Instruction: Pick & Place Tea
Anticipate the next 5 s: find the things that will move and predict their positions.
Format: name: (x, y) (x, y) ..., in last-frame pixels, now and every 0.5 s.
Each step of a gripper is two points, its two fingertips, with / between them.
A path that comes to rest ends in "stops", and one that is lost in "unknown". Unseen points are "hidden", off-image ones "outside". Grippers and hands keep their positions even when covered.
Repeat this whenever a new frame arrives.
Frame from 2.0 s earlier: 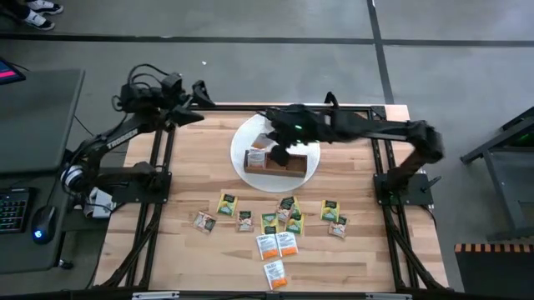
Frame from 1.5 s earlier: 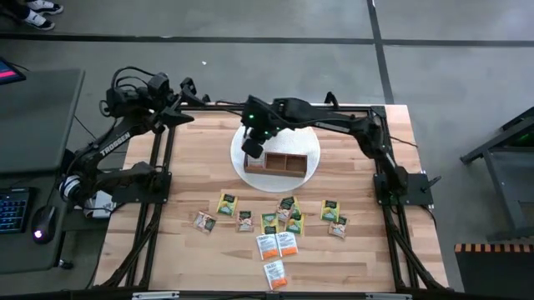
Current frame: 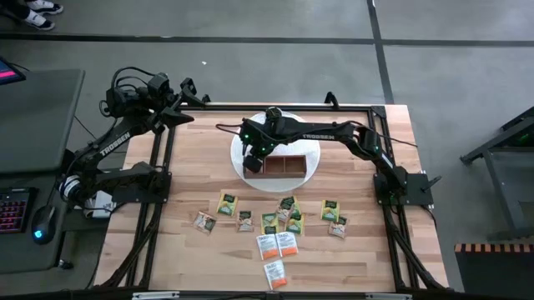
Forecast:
robot's left gripper: (204, 105)/(193, 118) (205, 105)/(194, 117) (207, 106)/(196, 117) (210, 116)/(197, 127) (219, 144)/(206, 154) (223, 172)/(217, 184) (234, 203)/(231, 216) (238, 216)/(237, 229) (245, 225)/(243, 238) (247, 239)/(245, 253) (252, 237)/(253, 250)
robot's right gripper: (254, 154)/(254, 154) (252, 159)/(254, 156) (256, 152)/(260, 144) (284, 152)/(287, 143) (302, 161)/(304, 151) (316, 170)/(319, 160) (306, 199)/(306, 191) (310, 211)/(310, 204) (302, 224)/(302, 217) (280, 244)/(281, 236) (274, 249)/(274, 248)

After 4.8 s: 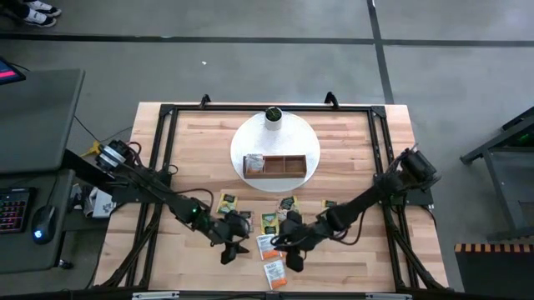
robot's left gripper: (249, 239)/(250, 252) (253, 234)/(255, 246) (251, 229)/(254, 242) (252, 233)/(254, 246) (251, 236)/(253, 248) (252, 235)/(254, 247) (250, 237)/(255, 246) (250, 237)/(256, 245) (258, 238)/(266, 242) (259, 243)/(264, 245) (260, 246)/(260, 246)
robot's right gripper: (274, 250)/(274, 246) (274, 249)/(274, 249) (273, 250)/(273, 250) (271, 253)/(271, 253) stops

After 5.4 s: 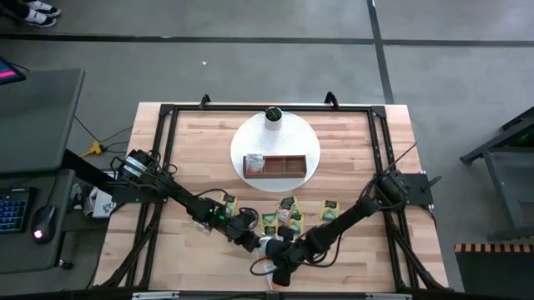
white and orange tea packet: (264, 247) (265, 243) (258, 229) (254, 204) (256, 179) (254, 166) (253, 164) stops
robot's left gripper: (260, 245)/(260, 245) (260, 245)/(260, 245) (256, 229)/(256, 229) (250, 203)/(250, 203) (252, 177)/(252, 177) (250, 164)/(250, 164) (249, 160)/(249, 160) (251, 164)/(251, 164) (251, 163)/(251, 163) (250, 162)/(250, 162) (250, 157)/(252, 166)
robot's right gripper: (269, 261)/(269, 261) (276, 258)/(276, 258) (273, 251)/(273, 251) (287, 220)/(287, 220) (304, 208)/(304, 208) stops

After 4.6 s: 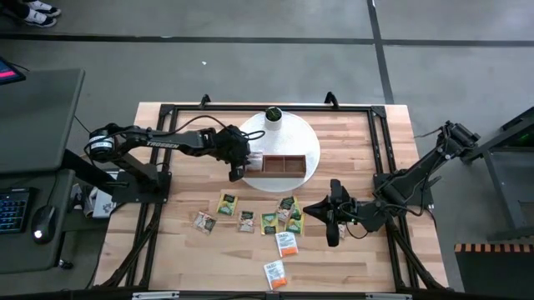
robot's left gripper: (250, 162)/(251, 162) (252, 153)/(253, 163) (253, 136)/(255, 148) (247, 155)/(249, 167) (257, 200)/(260, 211) (265, 224)/(268, 234) (269, 231)/(272, 240) (269, 230)/(273, 238) (275, 236)/(282, 240) (278, 239)/(285, 243) (280, 241)/(284, 244)
robot's right gripper: (303, 210)/(303, 210) (303, 210)/(303, 210) (303, 212)/(303, 212) (303, 217)/(303, 217) (292, 233)/(292, 233) (290, 248)/(290, 248) (291, 252)/(291, 252) stops

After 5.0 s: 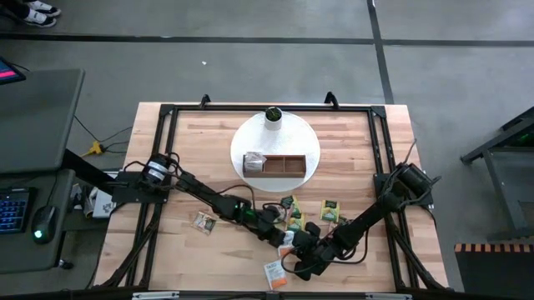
white and orange tea packet: (286, 243) (287, 244) (281, 230) (276, 215) (269, 198) (262, 179) (257, 164) stops
robot's left gripper: (280, 241)/(284, 244) (282, 243)/(282, 243) (282, 243)/(282, 243) (273, 223)/(273, 223) (258, 182)/(258, 182) (254, 163)/(254, 163) (251, 162)/(251, 162) (252, 158)/(252, 158) (250, 159)/(250, 159) (249, 161)/(249, 161) (248, 158)/(251, 164)
robot's right gripper: (290, 253)/(290, 253) (291, 257)/(291, 257) (290, 264)/(290, 264) (292, 256)/(292, 256) (293, 256)/(293, 256) (293, 254)/(293, 254) stops

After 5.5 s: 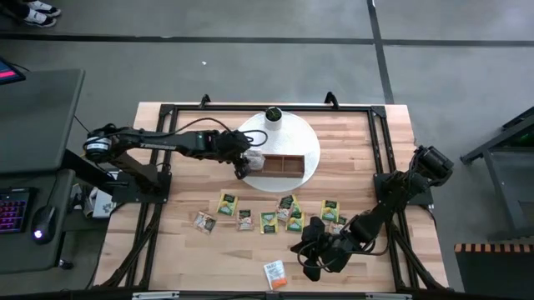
white and orange tea packet: (275, 274) (275, 274) (275, 274) (275, 274) (275, 274) (275, 275) (272, 270) (270, 267) (269, 264) stops
robot's left gripper: (245, 151)/(251, 160) (245, 171)/(249, 181) (243, 201)/(248, 211) (252, 231)/(257, 241) (255, 239)/(260, 247) (255, 240)/(259, 248) (253, 251)/(259, 256) (255, 256)/(262, 259) (259, 254)/(267, 257) (259, 256)/(266, 258) (261, 256)/(262, 256)
robot's right gripper: (291, 251)/(291, 251) (290, 251)/(290, 251) (291, 255)/(291, 255) (285, 276)/(285, 276) (283, 285)/(283, 285) (283, 285)/(283, 285) (280, 278)/(280, 278) (276, 272)/(276, 272) (274, 270)/(274, 270) (273, 266)/(273, 266) (271, 266)/(271, 266)

